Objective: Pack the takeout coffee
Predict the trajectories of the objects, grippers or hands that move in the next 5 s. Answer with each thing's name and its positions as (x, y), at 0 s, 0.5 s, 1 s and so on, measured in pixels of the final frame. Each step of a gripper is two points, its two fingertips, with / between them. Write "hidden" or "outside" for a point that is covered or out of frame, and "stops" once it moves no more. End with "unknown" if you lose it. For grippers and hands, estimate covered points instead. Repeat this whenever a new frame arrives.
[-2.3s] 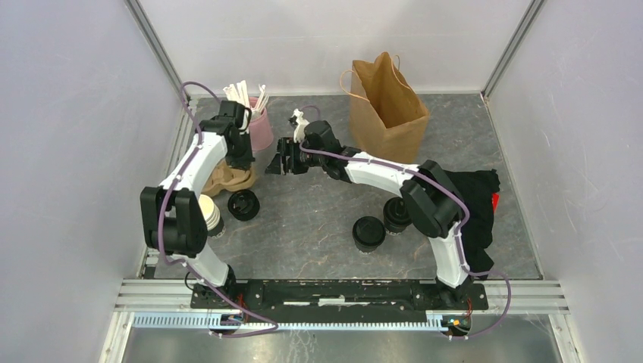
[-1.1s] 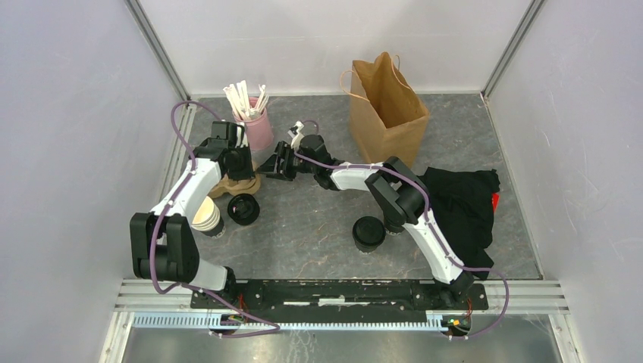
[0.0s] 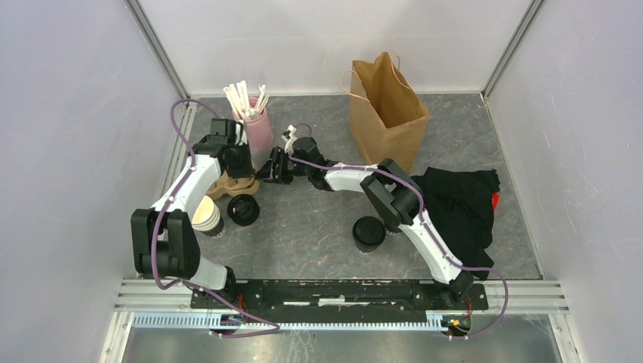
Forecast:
cardboard cup carrier: (226, 178) (226, 177) (226, 175) (226, 174) (226, 172) (231, 165) (249, 140) (266, 116) (284, 93) (300, 79) (300, 81)
robot's left gripper: (254, 174)/(254, 174) (247, 163)/(247, 163) (241, 164)/(252, 160) (247, 168)/(256, 167) (245, 163)/(245, 163) (239, 144)/(239, 144) (240, 108)/(240, 108) (246, 100)/(246, 100) (262, 82)/(262, 82) (263, 69)/(263, 69) (260, 72)/(260, 72)
robot's right gripper: (256, 178)/(265, 180) (254, 177)/(265, 178) (254, 179)/(266, 179) (254, 178)/(266, 180) (254, 178)/(267, 180) (254, 178)/(267, 180) (261, 148)/(279, 143) (295, 162)/(309, 141) (325, 154)/(342, 121) (328, 139)/(344, 114) (322, 129)/(334, 111)

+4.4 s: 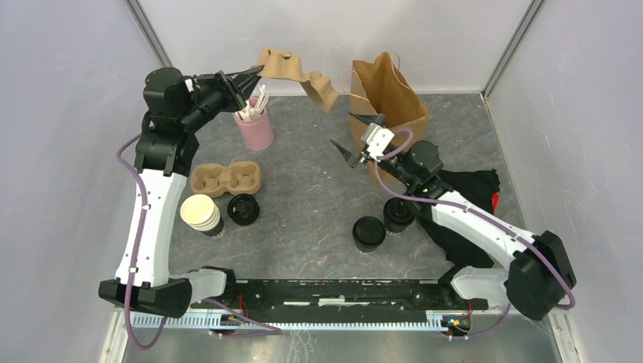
cardboard cup carrier: (300, 78) (300, 81) (300, 82) (300, 81) (301, 84) (313, 108) (325, 131) (340, 146) (378, 106) (416, 67) (437, 51)
robot's left gripper: (264, 68)/(264, 68) (260, 72)/(260, 72) (262, 74)/(262, 74) (262, 73)/(262, 73) (269, 87)/(254, 62) (259, 95)/(233, 60) (250, 124)/(222, 90) (260, 144)/(252, 114) (285, 137)/(295, 114) (339, 117)/(356, 101) (364, 106)/(380, 96)
robot's right gripper: (330, 141)/(347, 115) (322, 130)/(335, 110) (317, 123)/(326, 110) (318, 116)/(322, 111) (318, 115)/(318, 115) (319, 146)/(319, 146) (335, 168)/(335, 168) (357, 180)/(357, 180) (418, 102)/(418, 102) (430, 98)/(430, 98) (442, 108)/(442, 108)

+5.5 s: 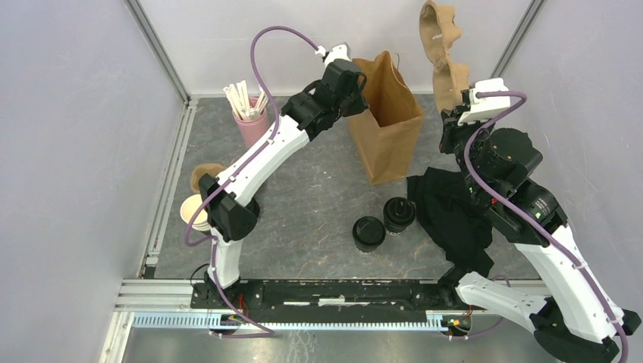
brown paper bag: (385, 118) (356, 130) (312, 147) (311, 147) (310, 146) (310, 146) (310, 152) (328, 173) stops
cardboard cup carrier: (443, 56) (420, 59) (385, 55) (362, 57) (357, 64) (382, 80) (367, 99) (347, 116) (336, 132) (320, 161) (316, 178)
robot's left gripper: (363, 100)/(363, 100) (331, 104)/(331, 104) (299, 122)/(301, 122) (275, 121)/(297, 116) (277, 140)/(297, 129) (280, 147)/(288, 144) (290, 150)/(290, 150) (278, 151)/(294, 157) (249, 137)/(275, 137) (245, 148)/(254, 140) (255, 149)/(257, 146)
robot's right gripper: (446, 109)/(446, 109) (429, 110)/(429, 110) (404, 105)/(404, 105) (373, 108)/(373, 108) (382, 109)/(382, 109) (406, 128)/(406, 128) (396, 141)/(396, 141) (384, 155)/(384, 155) (377, 160)/(377, 160) (363, 195)/(363, 195) (365, 207)/(365, 207)

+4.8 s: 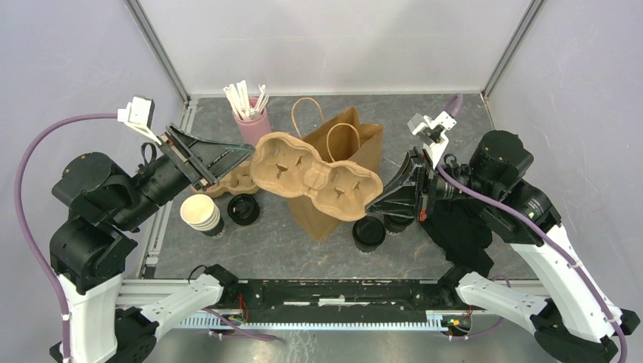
cardboard cup carrier: (316, 176) (315, 180) (313, 184) (302, 179) (293, 168) (292, 160) (293, 158) (345, 112) (394, 83) (404, 90) (410, 91)
robot's left gripper: (252, 148)/(256, 144) (259, 154)/(261, 153) (261, 159)/(263, 158) (257, 155)/(257, 155) (244, 153)/(244, 153) (242, 148)/(242, 148) (243, 148)/(243, 148) (240, 171)/(250, 153) (266, 186)/(283, 164) (284, 190)/(300, 170) (297, 178)/(297, 178)
robot's right gripper: (366, 205)/(366, 205) (364, 209)/(364, 209) (364, 210)/(364, 210) (360, 203)/(361, 190) (350, 164)/(355, 163) (349, 158)/(348, 159) (345, 156)/(345, 156) (377, 128)/(377, 128) (449, 96)/(449, 96) (444, 104)/(444, 104) (447, 106)/(447, 106)

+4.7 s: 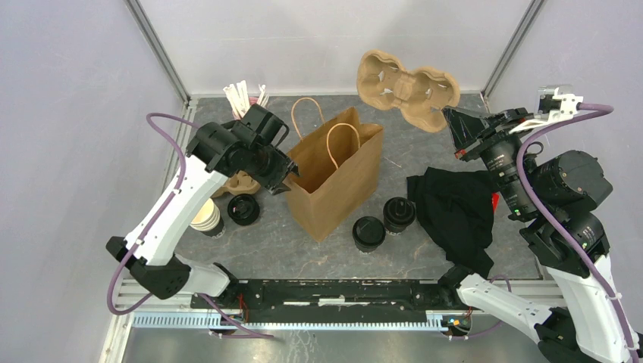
brown paper bag: (332, 173) (330, 160) (328, 145) (339, 152) (348, 171) (351, 172) (354, 175) (357, 176) (359, 176) stops
cardboard cup carrier: (408, 90) (408, 94) (404, 106) (401, 131) (391, 166) (378, 181) (372, 176) (368, 174) (368, 175) (358, 174) (352, 173)
robot's left gripper: (290, 187)/(298, 176) (298, 158)/(298, 158) (304, 145)/(304, 145) (306, 163)/(306, 163) (306, 178)/(306, 178) (309, 179)/(309, 179) (310, 181)/(310, 181) (310, 180)/(310, 180) (312, 180)/(312, 180) (319, 173)/(319, 173) (320, 173)/(320, 173)
robot's right gripper: (446, 105)/(446, 105) (443, 107)/(443, 107) (439, 110)/(439, 110) (441, 134)/(441, 134) (428, 162)/(428, 162) (407, 175)/(407, 175) (403, 163)/(403, 163) (415, 164)/(415, 164) (404, 170)/(404, 170) (383, 167)/(383, 167) (372, 165)/(372, 165)

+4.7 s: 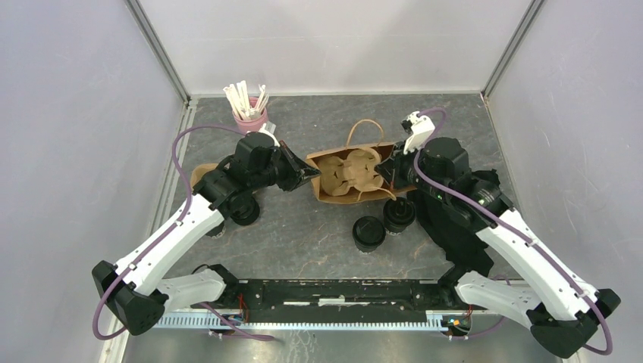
robot's left gripper: (320, 173)/(320, 173) (320, 172)/(320, 172) (317, 170)/(317, 170) (322, 172)/(322, 172) (322, 173)/(322, 173) (324, 174)/(324, 174) (324, 175)/(324, 175) (322, 174)/(322, 174) (321, 183)/(321, 183) (320, 189)/(320, 189) (320, 182)/(320, 182)
robot's right gripper: (376, 167)/(376, 167) (369, 165)/(369, 165) (382, 171)/(382, 171) (374, 168)/(374, 168) (381, 166)/(381, 166) (364, 165)/(364, 165) (356, 166)/(356, 166) (370, 165)/(389, 161) (380, 174)/(404, 163) (402, 186)/(430, 179) (394, 180)/(406, 178)

